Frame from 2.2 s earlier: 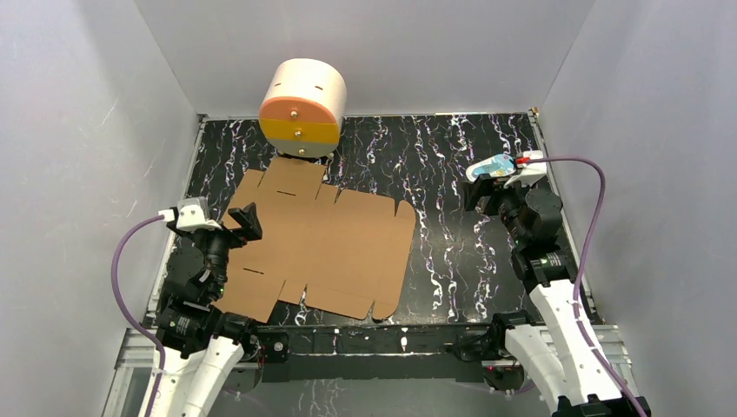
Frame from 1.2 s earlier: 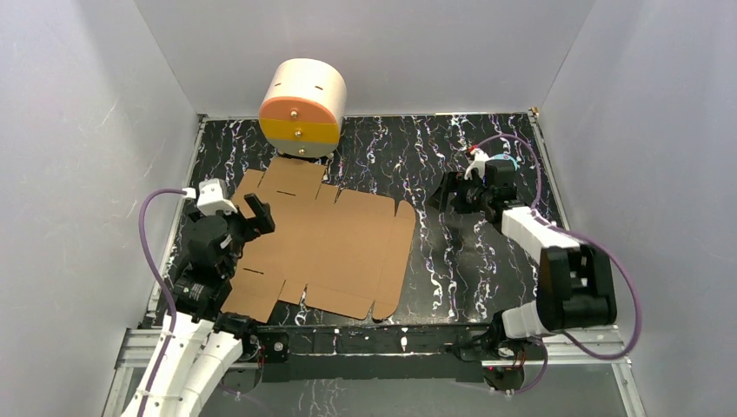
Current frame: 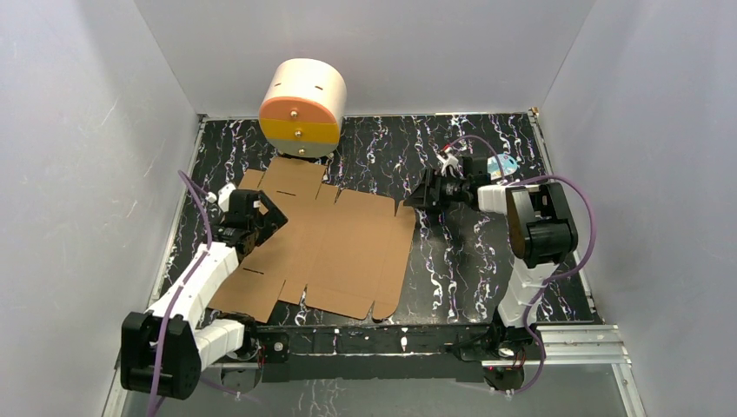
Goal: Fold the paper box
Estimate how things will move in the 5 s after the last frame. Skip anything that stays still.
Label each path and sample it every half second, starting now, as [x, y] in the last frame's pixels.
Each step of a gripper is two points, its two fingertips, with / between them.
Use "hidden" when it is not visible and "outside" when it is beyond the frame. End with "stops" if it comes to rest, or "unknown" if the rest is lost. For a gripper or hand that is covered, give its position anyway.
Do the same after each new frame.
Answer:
flat brown cardboard box blank: [314, 244] [309, 247] [309, 247] [309, 248] [325, 251] [340, 256] [347, 261] [349, 264] [349, 264] [358, 266] [367, 268]
robot's left gripper: [255, 239]/[280, 219] [261, 251]/[283, 229] [261, 250]/[282, 228] [260, 250]/[281, 228] [252, 246]/[274, 223] [258, 247]/[280, 225] [266, 250]/[288, 229] [261, 251]/[284, 230] [260, 254]/[282, 233] [274, 230]/[297, 213] [301, 216]/[325, 203]
robot's right gripper: [405, 203]/[419, 206] [396, 219]/[412, 220] [394, 208]/[408, 206] [402, 217]/[402, 217] [424, 233]/[424, 233] [450, 252]/[450, 252] [454, 260]/[456, 261] [446, 238]/[467, 244] [405, 218]/[426, 220] [407, 240]/[429, 242] [415, 249]/[438, 251]

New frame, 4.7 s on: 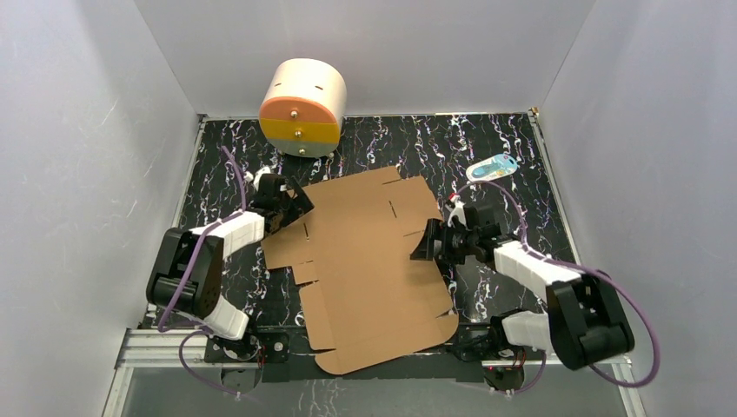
robot's left gripper: [288, 221]/[312, 206] [299, 210]/[321, 196] [289, 199]/[305, 183] [296, 193]/[308, 181] [303, 189]/[305, 188] [309, 186]/[310, 185] [312, 188]/[312, 188] [300, 188]/[316, 186] [306, 180]/[331, 174] [331, 193]/[354, 186] [336, 190]/[358, 185]
robot's right gripper: [411, 256]/[433, 260] [404, 229]/[427, 228] [379, 195]/[401, 191] [373, 194]/[393, 190] [373, 192]/[393, 187] [370, 193]/[392, 187] [369, 192]/[392, 187] [370, 196]/[394, 190] [399, 184]/[424, 183] [414, 179]/[433, 185] [409, 171]/[424, 177]

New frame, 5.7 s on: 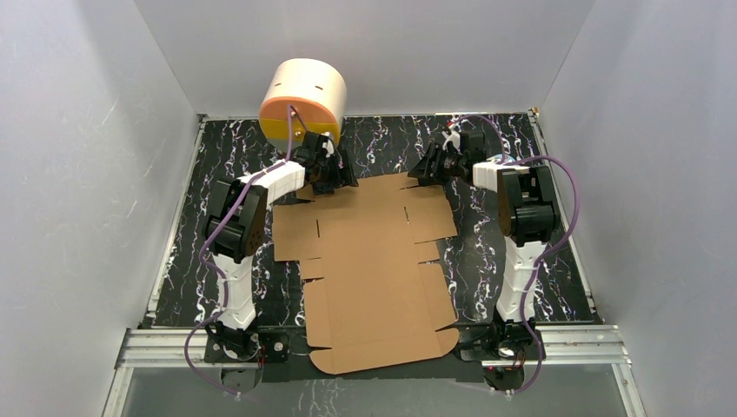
robot's left gripper: [336, 190]/[357, 185] [337, 190]/[358, 184] [338, 190]/[358, 184] [338, 189]/[358, 183] [328, 188]/[350, 181] [286, 207]/[307, 193] [262, 226]/[282, 209] [271, 239]/[286, 226] [277, 235]/[280, 233] [286, 227]/[286, 227] [299, 223]/[301, 223]
robot's right gripper: [408, 173]/[418, 178] [409, 171]/[414, 172] [392, 176]/[395, 176] [399, 176]/[403, 175] [396, 176]/[415, 173] [387, 201]/[412, 195] [367, 215]/[389, 207] [364, 222]/[385, 213] stops

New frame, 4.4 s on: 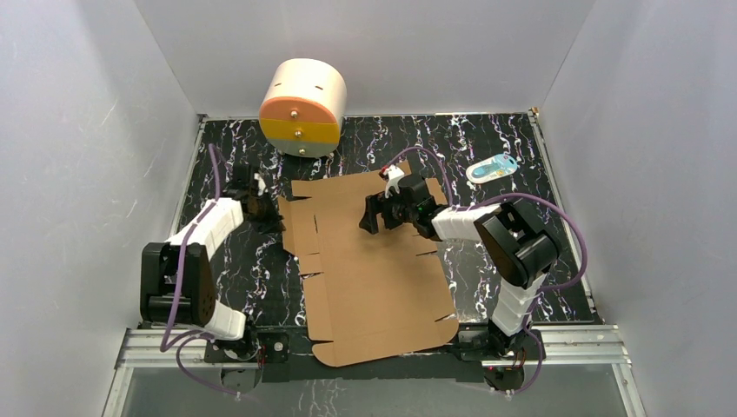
robot's left gripper: [284, 228]/[284, 228] [296, 224]/[297, 224] [306, 222]/[310, 221] [296, 210]/[311, 206] [264, 218]/[281, 209] [277, 230]/[280, 229] [295, 217]/[295, 217] [313, 209]/[315, 209] [325, 209]/[331, 209] [323, 207]/[332, 207] [311, 189]/[332, 187]

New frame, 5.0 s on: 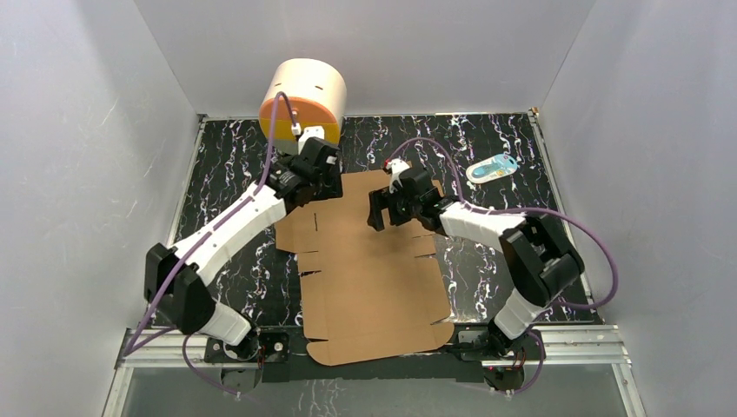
robot's left gripper: [311, 189]/[332, 187] [321, 211]/[345, 206] [330, 218]/[354, 213] [331, 222]/[356, 218] [331, 222]/[355, 217] [331, 222]/[355, 217] [332, 222]/[355, 217] [333, 222]/[355, 216] [334, 221]/[356, 214] [330, 224]/[354, 216] [312, 224]/[336, 214]
robot's right gripper: [369, 221]/[394, 212] [419, 199]/[448, 197] [442, 203]/[467, 209] [440, 210]/[457, 215] [442, 211]/[450, 215] [430, 216]/[433, 216] [425, 214]/[427, 214] [412, 212]/[415, 210] [401, 219]/[409, 212] [397, 213]/[414, 202] [381, 226]/[409, 209]

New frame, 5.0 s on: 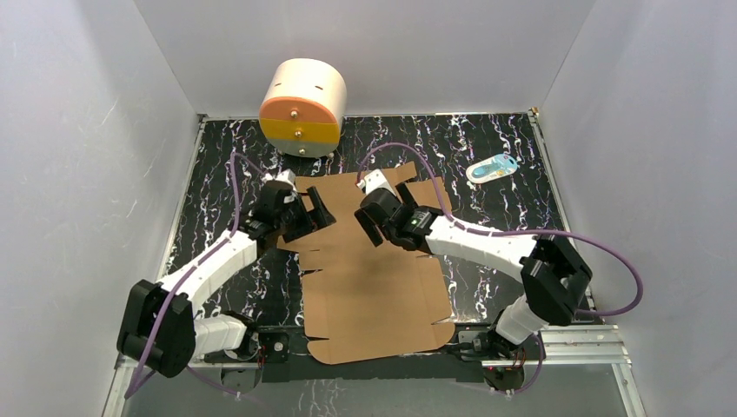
robot's left gripper: [309, 229]/[334, 219] [294, 253]/[318, 241] [299, 264]/[322, 252] [307, 261]/[318, 256] [320, 247]/[324, 246] [329, 251]/[332, 250] [318, 246]/[331, 242] [332, 226]/[351, 221] [339, 236]/[359, 232] stops
robot's right gripper: [379, 229]/[407, 211] [368, 244]/[394, 231] [359, 248]/[383, 235] [357, 249]/[380, 237] [353, 247]/[377, 235] [353, 246]/[376, 235] [354, 247]/[377, 235] [388, 223]/[414, 216] [424, 228]/[449, 231] [422, 236]/[442, 240] [420, 234]/[435, 237]

